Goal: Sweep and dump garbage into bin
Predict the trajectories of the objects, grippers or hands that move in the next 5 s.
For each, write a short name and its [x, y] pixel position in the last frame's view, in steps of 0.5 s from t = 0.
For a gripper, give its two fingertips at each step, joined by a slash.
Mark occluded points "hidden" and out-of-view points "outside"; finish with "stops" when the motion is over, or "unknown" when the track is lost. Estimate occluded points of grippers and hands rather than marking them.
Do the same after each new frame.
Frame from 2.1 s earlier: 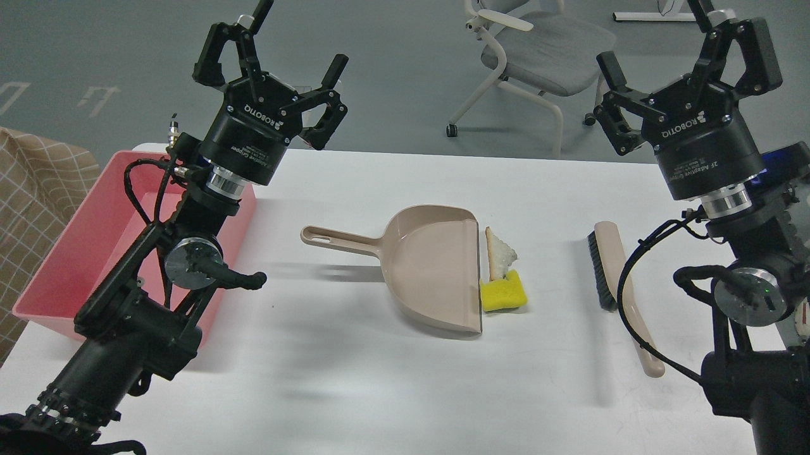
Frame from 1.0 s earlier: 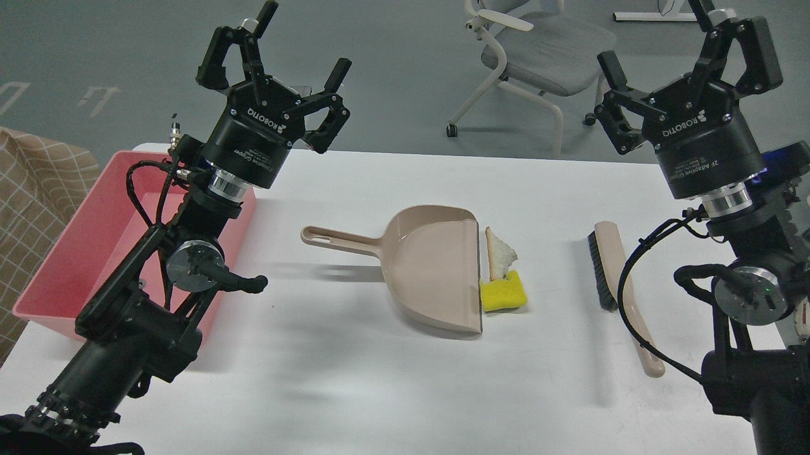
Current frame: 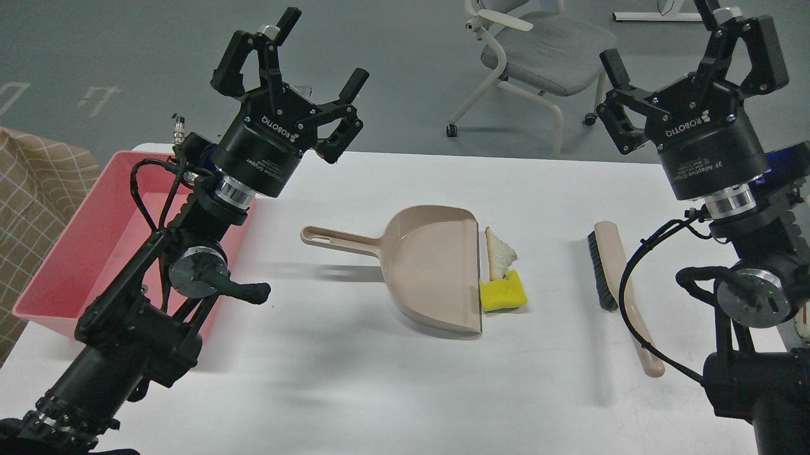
robot's left gripper: [299, 10]/[363, 67] [296, 4]/[359, 61] [321, 8]/[362, 65] [333, 73]/[348, 121] [303, 118]/[312, 161] [304, 178]/[315, 218] [312, 208]/[322, 246] [311, 231]/[317, 269] [320, 227]/[324, 265] [317, 220]/[319, 257] [317, 221]/[318, 258]
robot's right gripper: outside/[614, 46] outside/[614, 44] outside/[617, 40] outside/[617, 45] outside/[616, 55] [697, 5]/[614, 61] stops

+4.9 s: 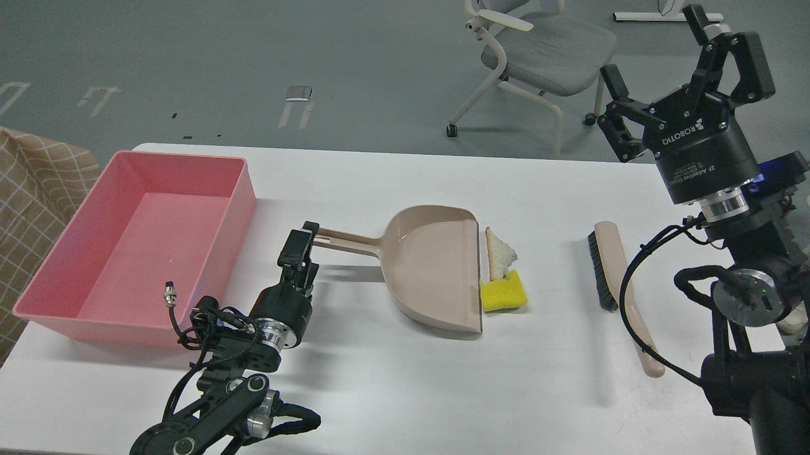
robot's left gripper: [316, 222]/[317, 259] [325, 214]/[326, 251] [324, 213]/[323, 250] [342, 207]/[340, 244] [344, 214]/[341, 240] [349, 220]/[347, 236] [356, 227]/[353, 240] [364, 230]/[362, 240] [366, 228]/[364, 234] [361, 223]/[360, 229] [373, 238]/[371, 243]
robot's right gripper: [696, 5]/[614, 61] [696, 6]/[614, 62] [698, 4]/[615, 60] [698, 5]/[615, 61] [700, 6]/[618, 62] [702, 4]/[619, 60] [710, 2]/[624, 58] [711, 5]/[626, 60] [717, 3]/[631, 58] [720, 3]/[633, 57] [722, 9]/[635, 62]

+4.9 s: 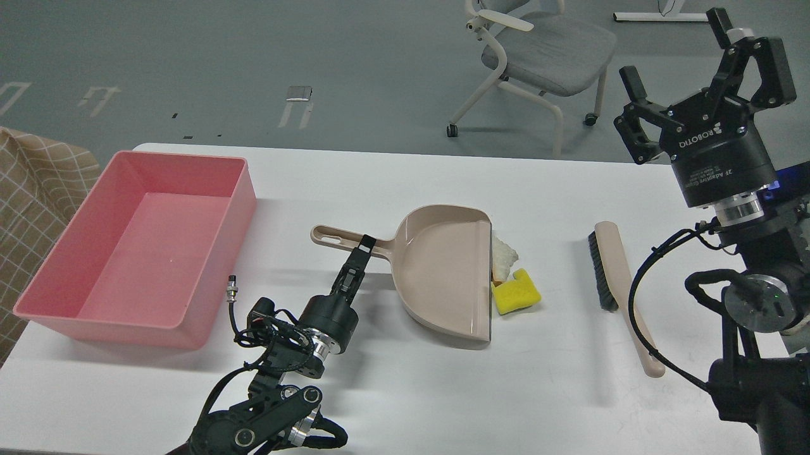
triangular bread slice: [500, 257] [499, 257] [482, 252] stops
robot's right gripper: [720, 9]/[634, 63] [725, 9]/[638, 62] [725, 11]/[638, 64] [706, 72]/[649, 124] [749, 105]/[723, 157] [781, 101]/[744, 148] [734, 159]/[752, 189] [657, 231]/[702, 233] [633, 260]/[680, 254] [622, 288]/[667, 284] [611, 299]/[656, 294]

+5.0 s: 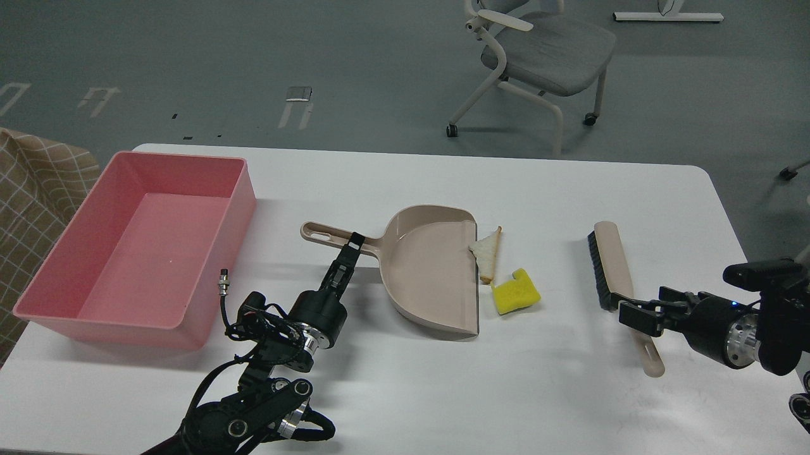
beige hand brush: [620, 289] [620, 289] [620, 289] [620, 289] [620, 289] [622, 290] [623, 291] [615, 292] [609, 290] [585, 282] [576, 267]
robot's right gripper: [611, 299]/[656, 294] [595, 311]/[639, 304] [602, 316]/[647, 305] [612, 317]/[657, 306] [600, 317]/[643, 308] [602, 317]/[638, 311] [602, 314]/[631, 309] [605, 312]/[619, 310] [603, 309]/[614, 307] [583, 302]/[593, 301] [571, 284]/[580, 283]

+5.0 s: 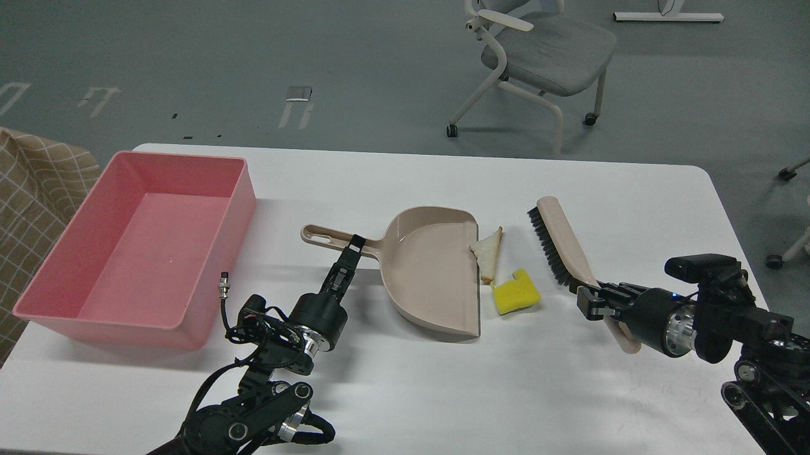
beige dustpan: [416, 267] [416, 265] [417, 265] [419, 265] [418, 264] [418, 252] [401, 205] [370, 197] [343, 178] [308, 149] [261, 140]
beige hand brush: [576, 267] [563, 283] [489, 266] [473, 204] [543, 182] [584, 186] [607, 190] [606, 201] [604, 210] [603, 217] [602, 220]
yellow sponge piece: [516, 293] [516, 293] [446, 286] [423, 277] [443, 283] [443, 269] [430, 224] [398, 218] [368, 199] [335, 171] [284, 167]
triangular bread slice: [487, 254] [487, 254] [454, 252] [446, 248] [442, 246] [440, 235] [425, 192] [396, 183] [371, 164] [341, 134] [299, 126]
robot's left gripper: [363, 238]/[360, 243] [363, 237]/[360, 242] [364, 237]/[362, 242] [364, 238]/[364, 239] [362, 237]/[362, 237] [362, 222]/[362, 222] [342, 180]/[342, 180] [310, 166]/[310, 166] [284, 152]/[284, 152] [244, 125]/[244, 125] [187, 113]/[187, 113]
robot's right gripper: [571, 284]/[580, 283] [557, 303]/[567, 302] [485, 289]/[494, 289] [449, 221]/[458, 222] [536, 203]/[546, 203] [574, 206]/[585, 207] [596, 209]/[607, 210] [596, 220]/[606, 220] [594, 232]/[604, 233] stops

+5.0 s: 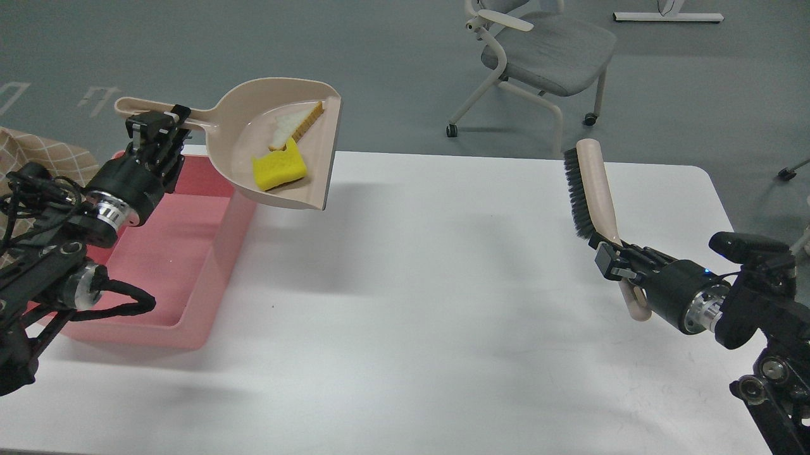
beige dustpan: [257, 139] [206, 144] [151, 144] [104, 144] [64, 168] [38, 172] [38, 177] [22, 157] [29, 124] [144, 103] [271, 182]
yellow sponge piece: [280, 167] [226, 177] [173, 177] [127, 184] [94, 213] [79, 225] [159, 275] stops
triangular bread slice: [295, 125] [246, 133] [196, 133] [151, 135] [113, 163] [87, 169] [97, 179] [110, 181] [186, 209] stops
robot's left gripper: [182, 114]/[182, 114] [133, 117]/[133, 117] [69, 116]/[69, 116] [20, 106]/[20, 106] outside outside outside outside outside [64, 51]/[64, 51] [214, 146]/[214, 146]

